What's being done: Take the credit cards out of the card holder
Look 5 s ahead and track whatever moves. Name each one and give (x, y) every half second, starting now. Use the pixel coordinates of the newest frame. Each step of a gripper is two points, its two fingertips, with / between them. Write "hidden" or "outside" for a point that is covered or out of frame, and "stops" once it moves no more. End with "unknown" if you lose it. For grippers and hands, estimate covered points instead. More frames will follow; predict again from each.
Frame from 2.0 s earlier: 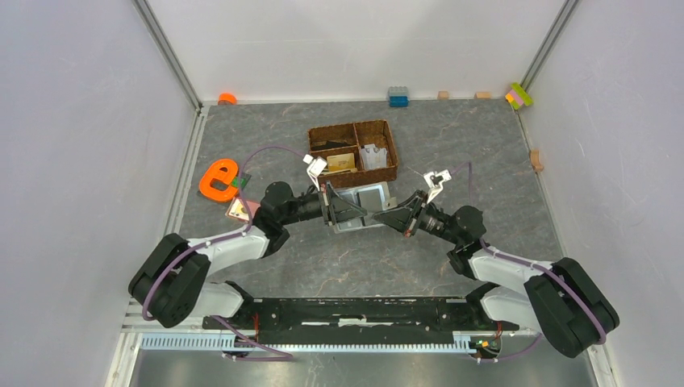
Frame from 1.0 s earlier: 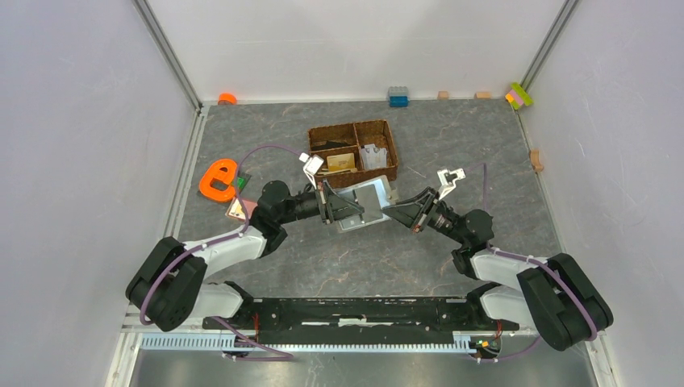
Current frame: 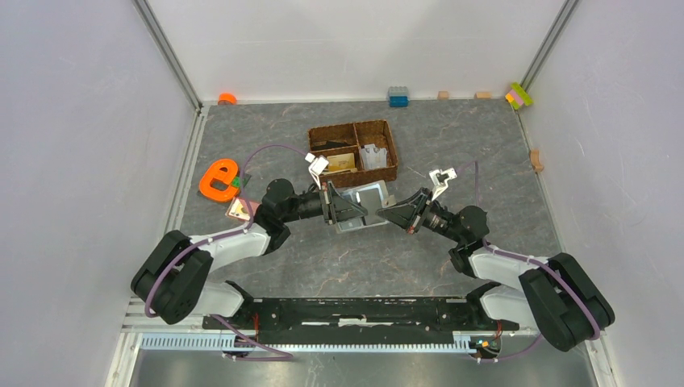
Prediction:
light blue card holder: (361, 206) (361, 205) (361, 206) (364, 205) (365, 204) (370, 200) (383, 198) (402, 195) (415, 192) (406, 194) (402, 196)
black credit card: (369, 202) (369, 202) (369, 203) (369, 206) (368, 205) (363, 202) (350, 193) (339, 168) (329, 144) hidden hidden
robot's left gripper: (366, 211)/(367, 211) (366, 210)/(366, 210) (364, 211)/(364, 211) (363, 211)/(363, 211) (364, 210)/(364, 212) (360, 206)/(360, 206) (345, 197)/(345, 197) (336, 195)/(336, 195) (327, 149)/(327, 149) (331, 131)/(331, 131) (328, 134)/(328, 134)
robot's right gripper: (377, 210)/(377, 210) (378, 208)/(378, 208) (377, 209)/(377, 209) (383, 207)/(383, 207) (383, 207)/(383, 207) (385, 206)/(385, 206) (397, 202)/(397, 202) (419, 194)/(419, 194) (422, 197)/(422, 197) (416, 197)/(416, 197) (411, 200)/(411, 200)

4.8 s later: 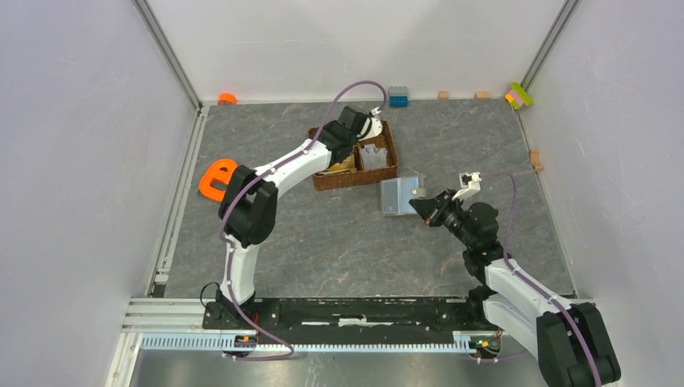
light blue card holder: (402, 196) (402, 196) (403, 195) (393, 195) (383, 196) (381, 198) (379, 196) (373, 199) (373, 201) (373, 203) (375, 213)
robot's left gripper: (327, 131)/(327, 131) (331, 136)/(332, 138) (329, 136)/(336, 153) (318, 165)/(349, 172) (347, 198)/(370, 208) (355, 203)/(374, 212) (369, 205)/(369, 205) (367, 208)/(367, 208) (365, 208)/(365, 208) (364, 206)/(364, 206) (365, 221)/(365, 221)
robot's right gripper: (412, 200)/(412, 200) (412, 200)/(412, 200) (412, 199)/(412, 199) (408, 197)/(408, 197) (399, 201)/(399, 201) (399, 202)/(399, 202) (396, 200)/(396, 200) (383, 205)/(383, 205) (398, 199)/(408, 197) (394, 198)/(408, 191) (380, 217)/(387, 215)

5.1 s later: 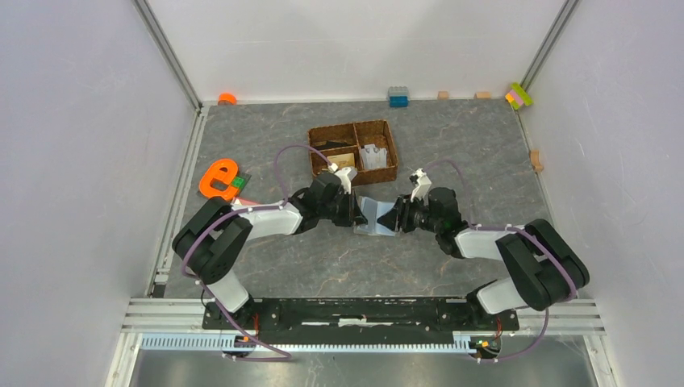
robot's right gripper: (378, 219)/(386, 217) (375, 220)/(382, 219) (365, 221)/(377, 217) (363, 220)/(377, 216) (364, 221)/(377, 218) (375, 215)/(383, 216) (377, 216)/(385, 217) (379, 216)/(381, 217) (381, 218)/(381, 218) stops

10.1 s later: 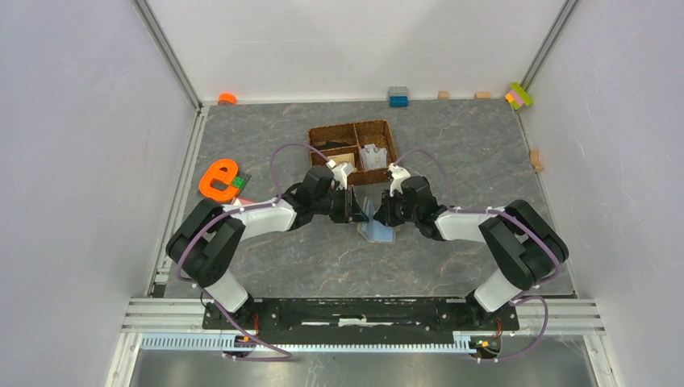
light blue card holder: (375, 221) (376, 221) (377, 221) (380, 223) (382, 225) (379, 224) (374, 223) (372, 223) (371, 223) (370, 216) (370, 207)
black credit card: hidden hidden hidden hidden hidden hidden (369, 220) (366, 220) (366, 218) (365, 211) (367, 204)
robot's left gripper: (366, 220)/(368, 220) (369, 221)/(370, 221) (369, 223)/(370, 223) (369, 222)/(369, 222) (370, 222)/(370, 222) (368, 223)/(368, 223) (362, 216)/(362, 216) (358, 220)/(366, 219) (363, 221)/(363, 221) (360, 215)/(360, 215) (363, 205)/(363, 205)
robot's right gripper: (375, 216)/(376, 216) (372, 216)/(373, 216) (370, 216)/(376, 214) (378, 210)/(394, 206) (376, 209)/(392, 203) (374, 212)/(384, 209) (376, 216)/(387, 212) (379, 216)/(387, 214) (377, 218)/(384, 215) (374, 212)/(381, 208) (370, 211)/(376, 208)

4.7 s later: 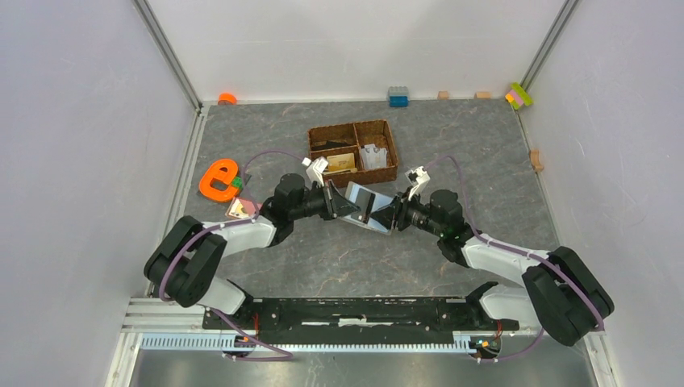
light blue card holder: (368, 208) (373, 205) (376, 206) (374, 203) (374, 203) (376, 207) (375, 208) (359, 198) (323, 185) (281, 189) (275, 197)
black credit card: (364, 205) (370, 203) (374, 204) (375, 204) (375, 204) (377, 207) (377, 208) (376, 206) (374, 181) hidden hidden
robot's left gripper: (359, 208)/(359, 208) (365, 206)/(365, 205) (368, 207)/(368, 207) (364, 204)/(364, 204) (363, 204)/(363, 204) (366, 207)/(366, 207) (367, 208)/(367, 208) (352, 200)/(352, 200) (314, 188)/(314, 188) (273, 195)/(273, 195) (269, 204)/(269, 204)
robot's right gripper: (371, 213)/(378, 210) (372, 211)/(377, 208) (376, 210)/(376, 209) (379, 209)/(379, 209) (379, 209)/(379, 209) (378, 210)/(380, 208) (379, 210)/(379, 210) (379, 211)/(379, 211) (379, 184)/(379, 184) (356, 139)/(356, 139) (351, 132)/(351, 132)

